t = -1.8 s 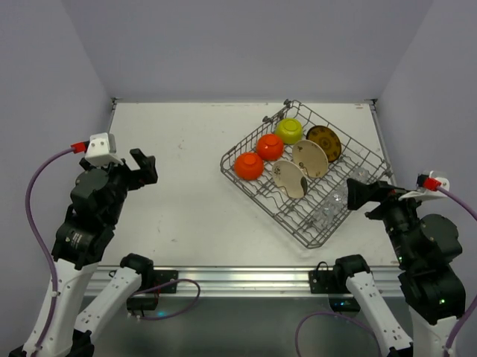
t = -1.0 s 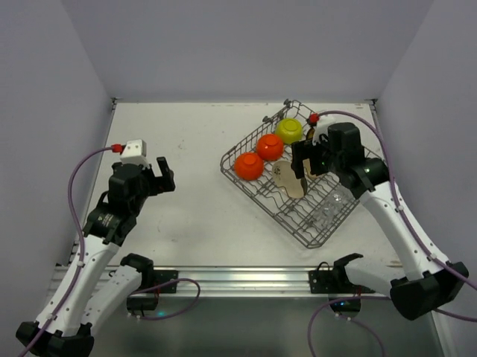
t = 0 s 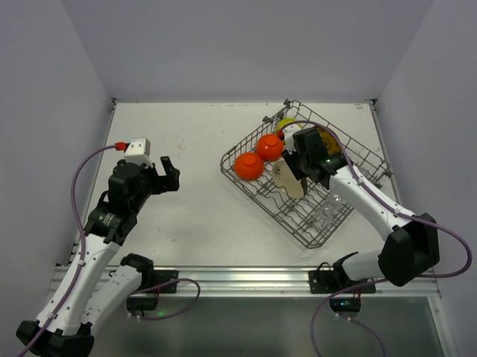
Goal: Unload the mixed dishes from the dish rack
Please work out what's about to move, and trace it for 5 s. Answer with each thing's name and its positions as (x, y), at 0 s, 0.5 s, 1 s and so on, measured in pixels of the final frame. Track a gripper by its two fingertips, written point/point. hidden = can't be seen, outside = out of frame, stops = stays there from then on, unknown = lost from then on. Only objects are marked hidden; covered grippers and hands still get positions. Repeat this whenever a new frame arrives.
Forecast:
cream plate with dark patch: (289, 179) (289, 179) (289, 178) (289, 175) (286, 160) (261, 162) (247, 163) (212, 140) (196, 141) (181, 142) (183, 141)
robot's left gripper: (150, 172)/(178, 171) (150, 172)/(178, 171) (150, 172)/(178, 171) (150, 172)/(178, 171) (168, 169)/(193, 170) (219, 153)/(233, 161) (235, 158)/(235, 159) (194, 141)/(194, 141) (160, 150)/(160, 150) (171, 147)/(171, 147) (163, 149)/(175, 133)
robot's right gripper: (297, 169)/(306, 163) (295, 169)/(301, 165) (297, 168)/(299, 167) (300, 166)/(301, 165) (306, 151)/(308, 150) (280, 164)/(281, 163) (273, 162)/(274, 162) (279, 162)/(300, 158) (287, 175)/(310, 171) (285, 184)/(308, 179) (282, 187)/(305, 183)

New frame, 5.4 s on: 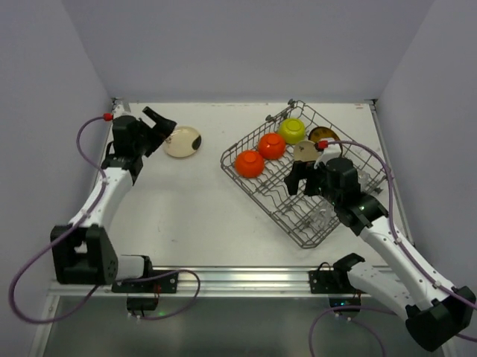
beige plate with small motifs: (311, 159) (311, 159) (311, 159) (311, 159) (310, 159) (293, 167) (277, 176) (264, 184) (256, 183) (226, 160) (187, 134)
robot's left gripper: (159, 140)/(175, 124) (158, 162)/(182, 157) (156, 178)/(181, 175) (157, 177)/(182, 175) (158, 177)/(183, 176) (159, 177)/(184, 176) (190, 167)/(206, 174) (219, 168)/(232, 180) (231, 173)/(236, 176) (232, 171)/(232, 171) (150, 134)/(150, 134)
robot's right gripper: (286, 179)/(311, 175) (298, 155)/(321, 145) (306, 147)/(318, 136) (311, 149)/(316, 145) (312, 148)/(314, 147) (322, 136)/(323, 135) (306, 146)/(307, 146) (280, 180)/(281, 180) (271, 179)/(271, 179) (265, 181)/(272, 176) (282, 175)/(299, 171)

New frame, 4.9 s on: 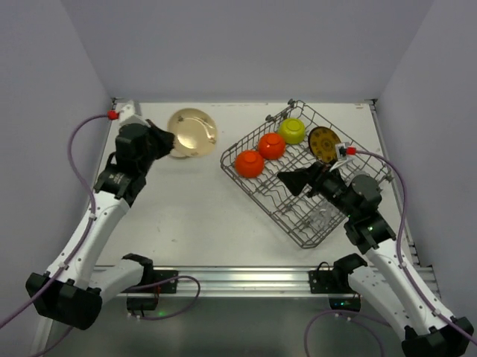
beige plate with small motifs: (192, 132) (173, 140) (180, 139) stops
yellow plate with brown rim: (325, 145) (325, 145) (325, 145) (325, 145) (325, 145) (325, 145) (325, 146) (325, 146) (326, 144) (324, 124) (271, 150)
robot's left gripper: (171, 135)/(171, 135) (156, 144)/(157, 143) (160, 141)/(165, 134) (157, 139)/(172, 122) (167, 135)/(191, 129) (165, 175)/(191, 177) (168, 177)/(194, 179) (169, 177)/(194, 179) (169, 177)/(194, 179) (172, 177)/(197, 180) (204, 160)/(221, 169)
robot's right gripper: (279, 173)/(294, 170) (296, 183)/(316, 178) (296, 189)/(318, 184) (293, 177)/(317, 176) (316, 141)/(346, 137) (318, 142)/(338, 125) (331, 135)/(339, 128) (335, 139)/(338, 136) (338, 134)/(340, 132) (341, 116)/(342, 115) (291, 152)/(291, 152)

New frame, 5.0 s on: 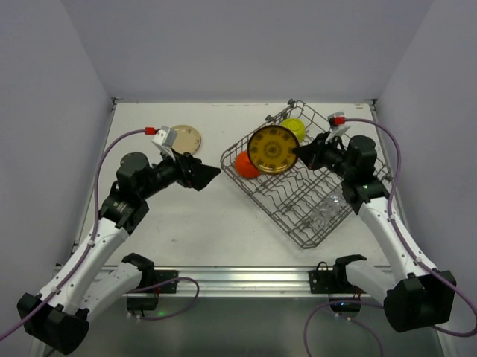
yellow plate with brown rim: (273, 150) (241, 162) (230, 155) (185, 140) (176, 138) (181, 141) stops
robot's left gripper: (202, 161)/(219, 169) (217, 161)/(222, 163) (210, 156)/(210, 156) (155, 143)/(155, 143) (161, 142)/(162, 141) (164, 149)/(178, 133) (188, 132)/(209, 120) (188, 143)/(213, 141) (196, 133)/(220, 135) (189, 132)/(215, 134) (157, 146)/(188, 149)
robot's right gripper: (294, 149)/(295, 149) (262, 162)/(262, 161) (254, 164)/(266, 162) (280, 166)/(298, 167) (291, 183)/(313, 180) (288, 184)/(311, 182) (283, 176)/(304, 181) (271, 170)/(289, 178) (264, 165)/(281, 175) (260, 157)/(275, 172) (259, 147)/(270, 166)

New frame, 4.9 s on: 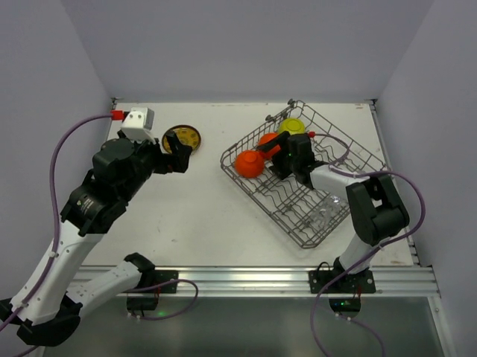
robot's left gripper: (160, 144)/(190, 147) (155, 160)/(186, 163) (163, 170)/(192, 174) (167, 175)/(195, 178) (173, 174)/(201, 177) (207, 160)/(230, 158) (215, 160)/(227, 158) (224, 162)/(224, 162) stops
robot's right gripper: (259, 147)/(270, 166) (258, 150)/(267, 170) (256, 150)/(265, 169) (256, 152)/(264, 171) (253, 153)/(262, 171) (254, 153)/(262, 172) (254, 154)/(263, 173) (254, 156)/(262, 174) (251, 157)/(261, 175) (250, 156)/(260, 173) (248, 149)/(257, 163)

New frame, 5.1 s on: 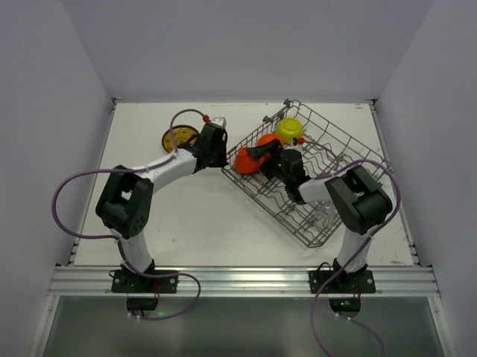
orange bowl: (249, 161) (252, 161) (255, 161) (260, 157) (257, 167) (248, 194) (241, 218) (237, 233) stops
robot's right gripper: (247, 149)/(256, 162) (248, 151)/(252, 156) (248, 149)/(249, 151) (255, 147)/(255, 147) (246, 168)/(247, 168) (239, 222)/(240, 221) (237, 240)/(237, 239) (233, 249)/(237, 237) (227, 245)/(237, 222) (281, 154)/(304, 162) (277, 140)/(290, 158)

